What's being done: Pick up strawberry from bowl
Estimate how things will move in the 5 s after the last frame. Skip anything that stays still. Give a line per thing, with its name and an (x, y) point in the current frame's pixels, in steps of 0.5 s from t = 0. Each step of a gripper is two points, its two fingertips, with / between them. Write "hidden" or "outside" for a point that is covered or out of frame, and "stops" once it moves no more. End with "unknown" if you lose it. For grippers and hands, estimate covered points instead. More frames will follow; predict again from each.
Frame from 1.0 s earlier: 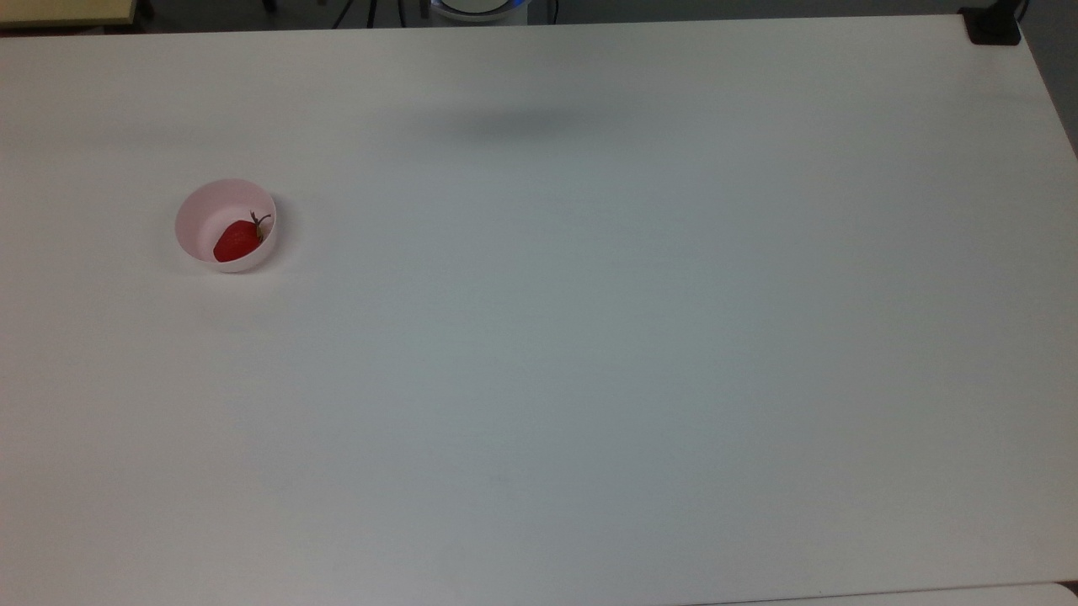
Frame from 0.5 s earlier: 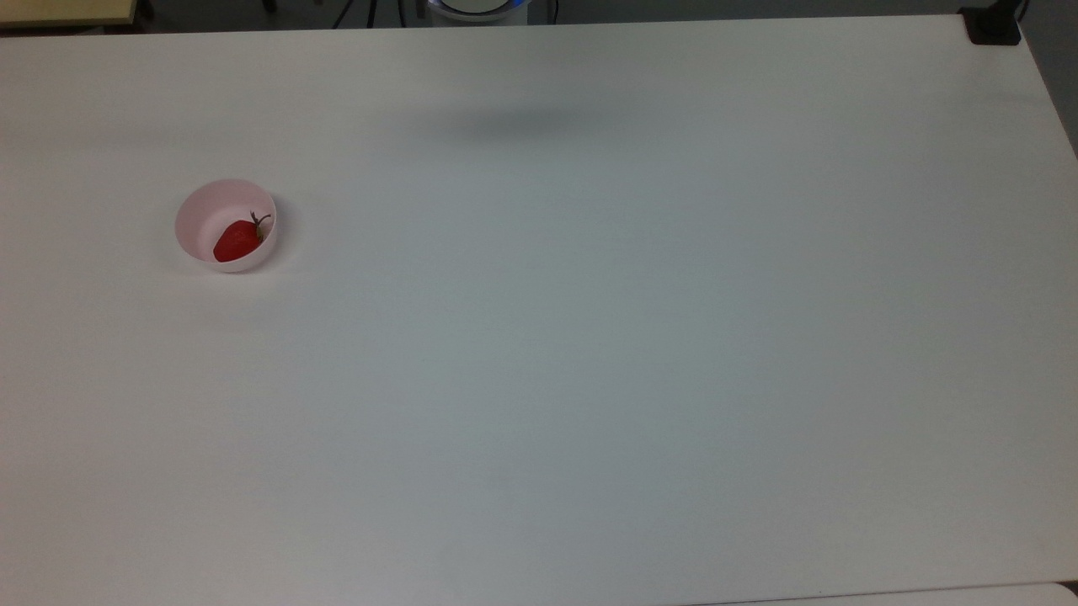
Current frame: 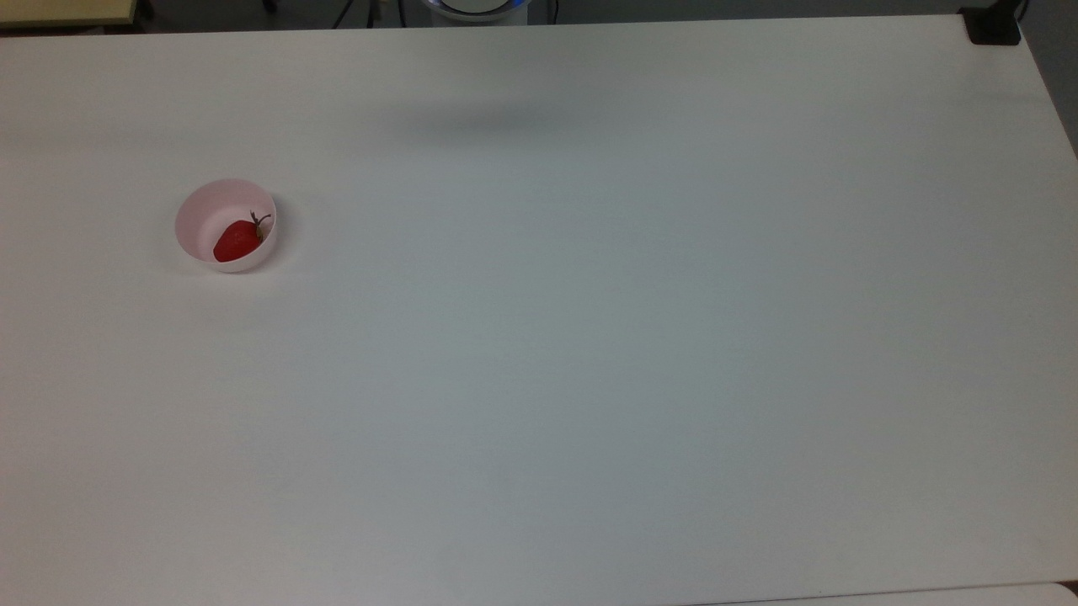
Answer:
red strawberry: (239, 239) (239, 239) (239, 239) (239, 239) (238, 239) (229, 237) (220, 235) (191, 226) (135, 237) (106, 253) (91, 255)
black robot gripper: outside (194, 91)/(277, 118) (182, 164)/(230, 191) (207, 199)/(229, 226) (219, 217)/(234, 242) (224, 230)/(246, 253) (215, 225)/(238, 249) (185, 220)/(214, 237) (120, 237)/(160, 244) (82, 253)/(135, 256) (62, 247)/(143, 250)

